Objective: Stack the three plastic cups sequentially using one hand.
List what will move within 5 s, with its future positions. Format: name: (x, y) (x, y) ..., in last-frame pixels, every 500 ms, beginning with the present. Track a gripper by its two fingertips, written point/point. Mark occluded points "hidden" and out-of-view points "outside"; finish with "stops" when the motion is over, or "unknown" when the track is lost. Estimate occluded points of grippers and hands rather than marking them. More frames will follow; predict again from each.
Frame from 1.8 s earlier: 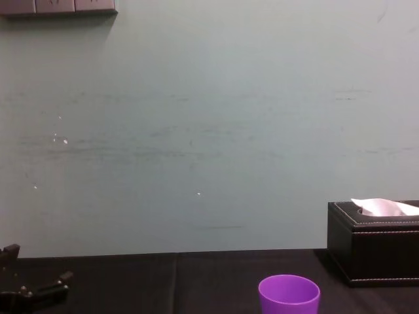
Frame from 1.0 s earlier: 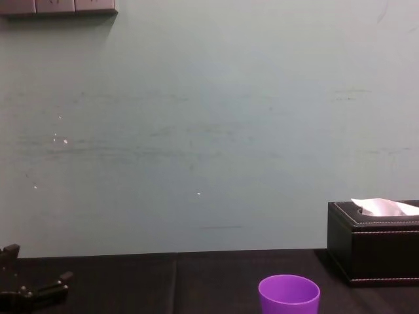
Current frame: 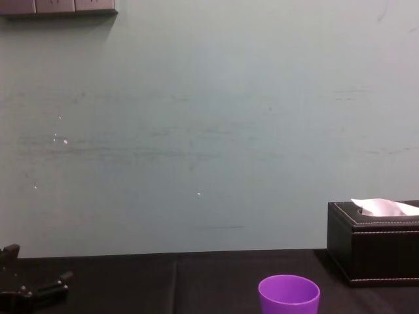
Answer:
blue plastic cup: hidden hidden (407, 310) (371, 276) (334, 241) (308, 226) (297, 241) (285, 256) (287, 274) (288, 292) (289, 307)
right gripper: outside outside outside outside outside (285, 228)/(317, 199) (274, 243)/(306, 214) (263, 258)/(295, 228) (263, 260)/(297, 228) (263, 261)/(299, 227) (274, 263)/(313, 227)

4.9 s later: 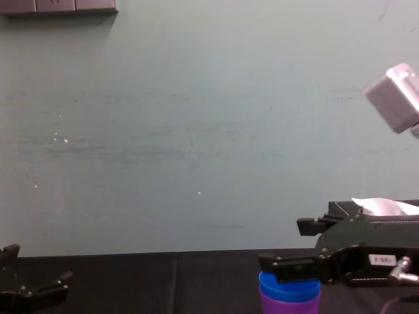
right gripper: (263, 262)/(301, 227) (322, 264)/(361, 230) (371, 279)/(413, 244) (360, 310)/(411, 302) outside outside outside outside outside outside outside

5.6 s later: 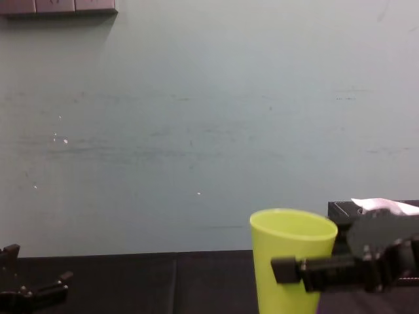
lime green plastic cup: (291, 266) (298, 228) (298, 232) (293, 240) (290, 248) (290, 251) (290, 279) (289, 298) stops
right gripper: (276, 271)/(304, 235) (282, 228)/(309, 200) (282, 232)/(308, 205) (278, 240)/(303, 214) (276, 249)/(300, 222) (275, 252)/(300, 224) (274, 254)/(301, 224) (276, 246)/(305, 215) (311, 223)/(343, 195) (371, 230)/(398, 203) (405, 257)/(418, 227)

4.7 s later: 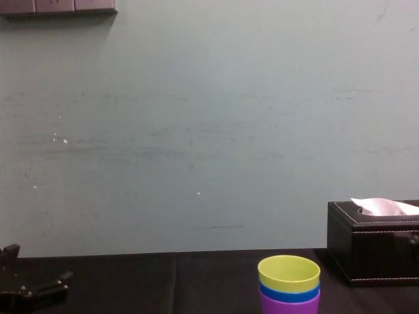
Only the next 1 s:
right gripper: (397, 243)/(418, 215) (410, 266)/(418, 235) (409, 264)/(418, 234)

